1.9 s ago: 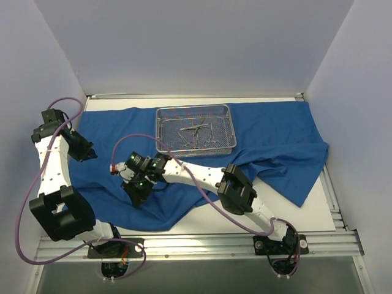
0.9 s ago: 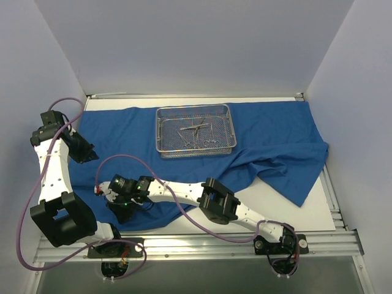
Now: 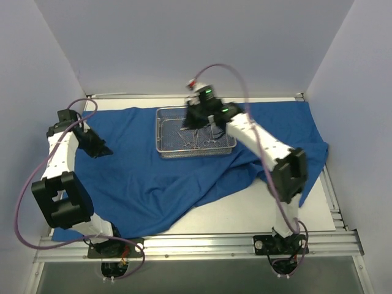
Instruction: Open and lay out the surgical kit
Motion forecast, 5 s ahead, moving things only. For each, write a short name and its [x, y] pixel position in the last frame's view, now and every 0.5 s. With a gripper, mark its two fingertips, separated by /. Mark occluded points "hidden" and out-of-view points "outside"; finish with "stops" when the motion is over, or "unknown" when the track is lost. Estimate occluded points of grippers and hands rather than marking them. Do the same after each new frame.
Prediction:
left gripper: [112, 154]/[113, 153] [123, 153]/[124, 152] [128, 151]/[129, 150] [128, 151]/[129, 149] [124, 147]/[125, 145] [128, 152]/[129, 151] [131, 151]/[132, 150] [132, 140]/[134, 139] [130, 136]/[132, 135] [133, 131]/[135, 129] [148, 127]/[151, 124]
right gripper: [183, 127]/[187, 129] [285, 147]/[288, 152] [288, 162]/[291, 167] [292, 163]/[294, 166] [286, 130]/[290, 134] [268, 132]/[272, 135] [260, 131]/[262, 133] [254, 122]/[256, 124] [254, 115]/[256, 117] [249, 111]/[253, 114] [237, 112]/[244, 116]

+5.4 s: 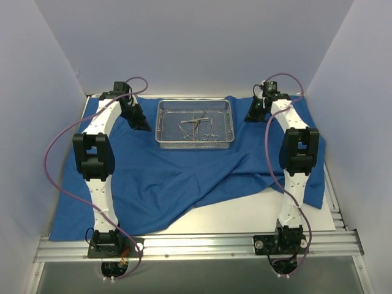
left gripper: [149, 131]/[151, 130] [154, 132]/[155, 130] [154, 129]/[156, 128] [149, 128]/[151, 126] [137, 120]/[139, 118] [139, 140]/[141, 139] [143, 145]/[145, 143] [143, 144]/[145, 142] [142, 143]/[144, 141] [140, 140]/[142, 137] [139, 139]/[141, 137]
right gripper: [244, 120]/[246, 122] [235, 123]/[237, 124] [233, 113]/[235, 115] [252, 111]/[254, 113] [263, 112]/[267, 116] [282, 140]/[285, 142] [282, 165]/[287, 168] [283, 180]/[287, 183] [279, 165]/[283, 167] [256, 167]/[260, 169] [239, 177]/[242, 178]

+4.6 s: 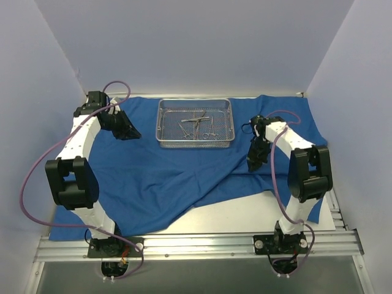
blue surgical drape: [187, 157] [187, 157] [187, 157] [195, 166] [198, 170] [198, 170] [198, 170] [197, 168] [190, 164] [190, 164] [195, 167]
left gripper: [140, 138]/[141, 136] [139, 140]/[141, 137] [138, 143]/[140, 140] [137, 146]/[139, 143] [137, 146]/[139, 143] [133, 149]/[135, 146] [125, 156]/[129, 153] [125, 147]/[128, 145] [126, 141]/[128, 139] [118, 139]/[120, 137] [111, 140]/[113, 138]
right gripper: [249, 170]/[252, 171] [235, 179]/[238, 181] [232, 182]/[235, 184] [244, 215]/[247, 217] [255, 192]/[259, 193] [282, 142]/[286, 145] [281, 139]/[285, 141] [282, 131]/[284, 133] [249, 118]/[251, 119] [254, 120]/[257, 122] [274, 126]/[276, 129]

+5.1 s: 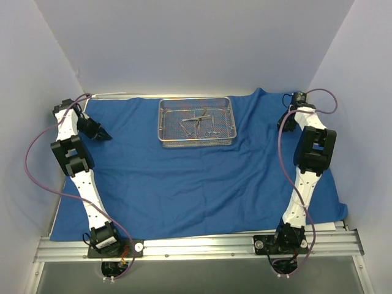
left gripper: [110, 140]/[112, 138] [110, 140]/[112, 138] [118, 137]/[122, 134] [134, 144]/[136, 144] [135, 148]/[137, 147] [125, 149]/[127, 147] [122, 148]/[124, 147] [121, 148]/[123, 147] [118, 157]/[120, 156] [116, 172]/[118, 171] [111, 168]/[113, 167]
right gripper: [277, 127]/[280, 130] [280, 132]/[283, 134] [277, 135]/[286, 141] [248, 133]/[251, 134] [244, 139]/[247, 140] [240, 139]/[242, 140] [245, 140]/[247, 142] [256, 143]/[259, 145] [257, 152]/[261, 154] [260, 170]/[263, 171] [269, 160]/[272, 162]

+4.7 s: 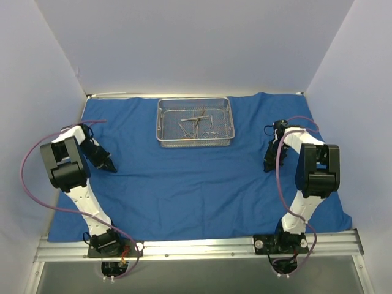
left gripper: [115, 173]/[117, 171] [109, 166]/[111, 164] [104, 160]/[106, 157] [98, 153]/[101, 150] [109, 123]/[111, 120] [113, 117]/[115, 115] [114, 119]/[116, 117] [113, 118]/[115, 116] [105, 117]/[108, 114] [107, 142]/[109, 140] [104, 150]/[106, 148]
right gripper: [264, 171]/[266, 172] [272, 155]/[275, 156] [280, 138]/[283, 141] [288, 122]/[291, 125] [274, 107]/[277, 109] [273, 105]/[275, 107] [276, 106]/[277, 108] [283, 108]/[285, 110] [284, 116]/[287, 119] [287, 136]/[290, 139] [293, 146]/[296, 149]

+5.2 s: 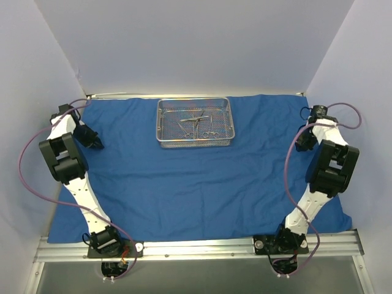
left gripper: [102, 149]/[104, 147] [104, 168]/[106, 165] [97, 170]/[100, 168] [100, 165]/[102, 163] [102, 157]/[105, 155] [103, 153]/[105, 151] [104, 151]/[106, 149] [101, 143]/[104, 141] [103, 124]/[105, 122] [116, 119]/[118, 117] [119, 124]/[121, 123]
right gripper: [296, 149]/[299, 151] [239, 153]/[241, 154] [187, 169]/[189, 171] [150, 188]/[152, 190] [138, 216]/[140, 218] [135, 231]/[137, 232] [136, 226]/[138, 227] [142, 191]/[144, 193] [156, 139]/[158, 141] [168, 124]/[170, 125] [180, 123]/[182, 124]

